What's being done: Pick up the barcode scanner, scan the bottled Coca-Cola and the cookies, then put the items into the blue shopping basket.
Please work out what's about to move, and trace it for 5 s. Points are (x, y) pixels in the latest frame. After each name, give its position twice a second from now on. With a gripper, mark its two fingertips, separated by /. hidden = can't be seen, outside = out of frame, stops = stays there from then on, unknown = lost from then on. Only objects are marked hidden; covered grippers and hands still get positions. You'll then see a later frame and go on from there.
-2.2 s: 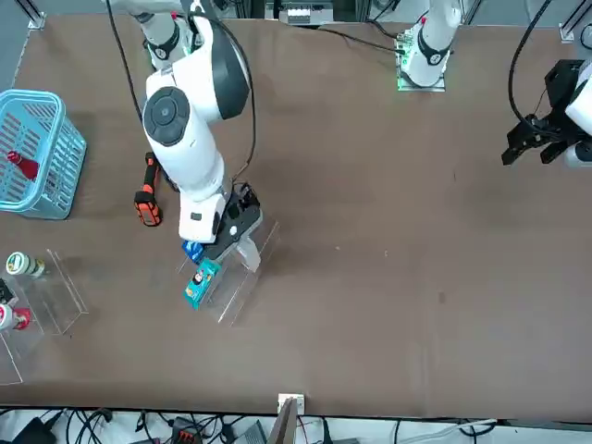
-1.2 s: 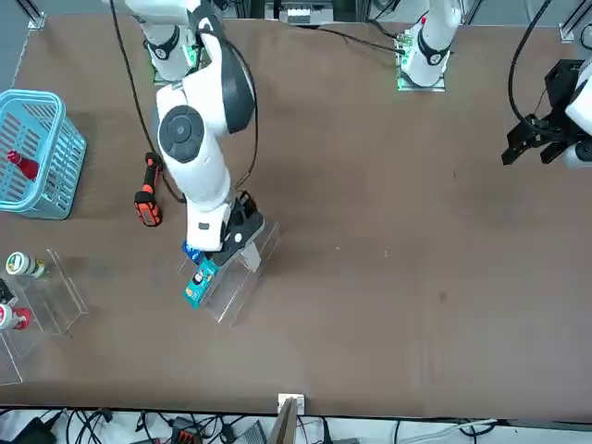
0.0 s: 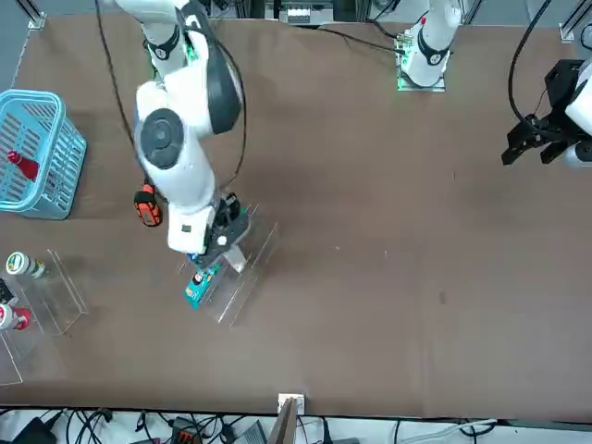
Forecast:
white cookie box: (228, 251) (153, 225) (73, 199) (32, 173) (9, 154) (11, 145) (17, 133) (20, 123) (22, 120) (23, 122) (23, 125)
left gripper: (232, 241)/(219, 254) (152, 209)/(140, 228) (67, 181)/(52, 202) outside outside outside outside (5, 98)/(0, 116) (14, 102)/(4, 119) (19, 107)/(8, 124) (22, 111)/(10, 128)

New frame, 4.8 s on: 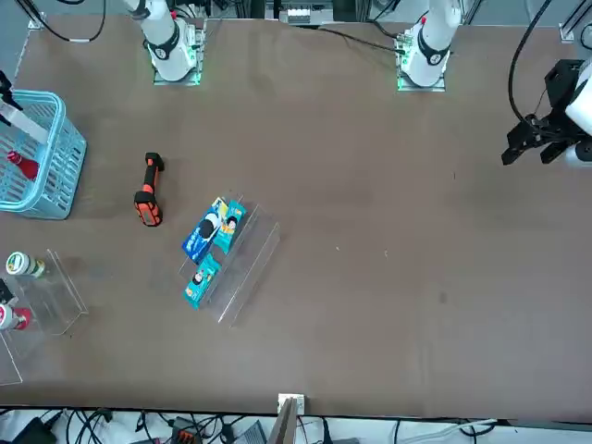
white cookie box: (23, 123) (24, 127) (26, 129) (28, 130) (28, 132) (30, 134) stops
left gripper: (21, 109)/(9, 126) (24, 114)/(12, 130) (29, 118)/(17, 134) (36, 123)/(25, 138) (40, 128)/(30, 143) (41, 128)/(27, 147) (38, 125)/(20, 151) (25, 123)/(9, 153) (10, 119)/(0, 151) outside (33, 113)/(12, 152)

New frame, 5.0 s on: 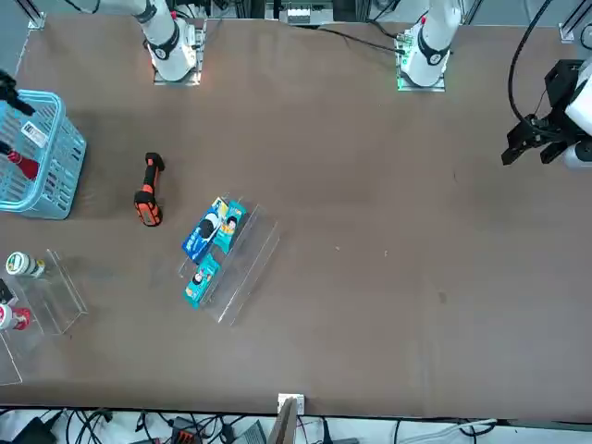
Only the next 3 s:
left gripper: (33, 113)/(12, 152) (57, 104)/(30, 138) (81, 95)/(49, 124) (104, 91)/(67, 111) (114, 96)/(74, 103) (110, 119)/(72, 118) (105, 144)/(69, 140)

